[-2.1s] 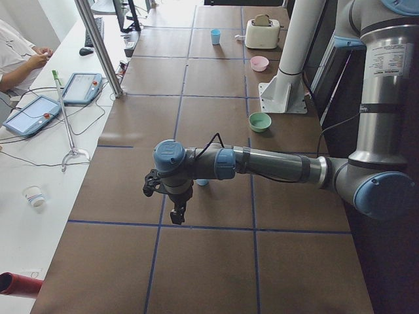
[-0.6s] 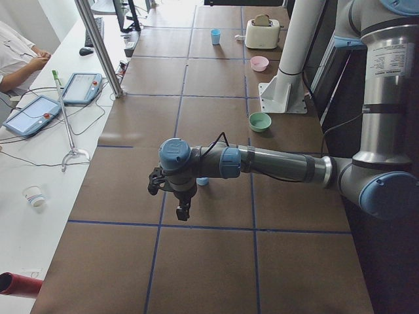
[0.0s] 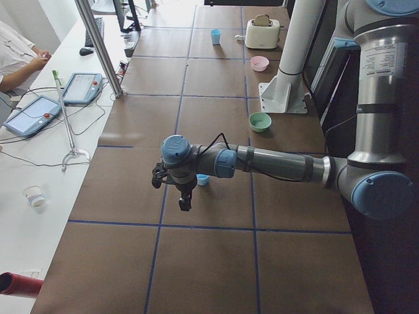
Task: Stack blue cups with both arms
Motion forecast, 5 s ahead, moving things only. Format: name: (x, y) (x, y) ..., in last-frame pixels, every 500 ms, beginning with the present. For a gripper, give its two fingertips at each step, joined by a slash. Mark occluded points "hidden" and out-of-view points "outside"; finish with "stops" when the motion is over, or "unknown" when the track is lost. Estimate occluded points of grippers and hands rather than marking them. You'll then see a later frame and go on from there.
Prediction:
light blue cup: (203, 175) (203, 175) (203, 175) (203, 175) hidden hidden (202, 87) stops
left gripper: (185, 211)/(186, 208) (191, 199)/(192, 196) (196, 192)/(197, 189) (197, 188)/(199, 185) (193, 157)/(194, 154) (196, 118)/(197, 116) (202, 93)/(203, 90) (202, 93)/(203, 90) (202, 95)/(202, 92) (201, 97)/(202, 94) (195, 89)/(196, 87)

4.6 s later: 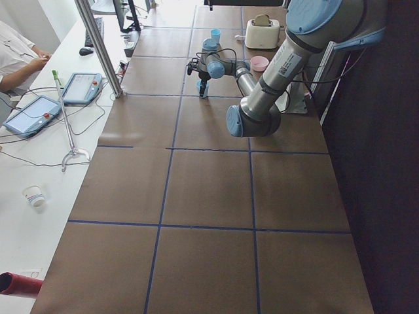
light blue cup: (215, 37) (215, 37) (215, 37) (215, 37) (215, 37) hidden hidden hidden hidden hidden (202, 82)
left gripper: (201, 97)/(202, 94) (194, 87)/(195, 85) (189, 85)/(190, 83) (188, 85)/(189, 83) (188, 86)/(188, 84) (185, 89)/(186, 87) (183, 94)/(184, 92) (180, 103)/(182, 101) (179, 107)/(180, 104) stops
right gripper: (211, 11)/(211, 10) (212, 16)/(212, 14) (213, 24)/(213, 22) (214, 31)/(214, 29) (213, 36)/(213, 34) (208, 39)/(208, 36) (203, 43)/(203, 41) (200, 55)/(200, 53) (200, 63)/(200, 61) (202, 70)/(202, 68) (204, 77)/(204, 74)

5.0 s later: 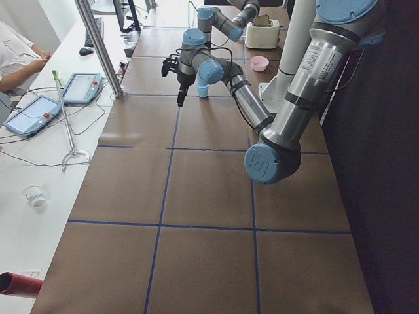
left gripper: (179, 107)/(181, 105) (180, 108)/(181, 106) (180, 109)/(181, 106) (177, 126)/(178, 123) (168, 154)/(169, 150) (163, 178)/(165, 175) (159, 202)/(162, 199) (159, 220)/(162, 216) (168, 221)/(171, 218) (178, 223)/(180, 219) (183, 227)/(185, 223)
right gripper: (204, 77)/(204, 75) (204, 74)/(204, 71) (205, 70)/(205, 68) (204, 53)/(204, 51) (203, 32)/(203, 30) (206, 23)/(206, 21) (208, 13)/(208, 12) (209, 7)/(209, 6) stops

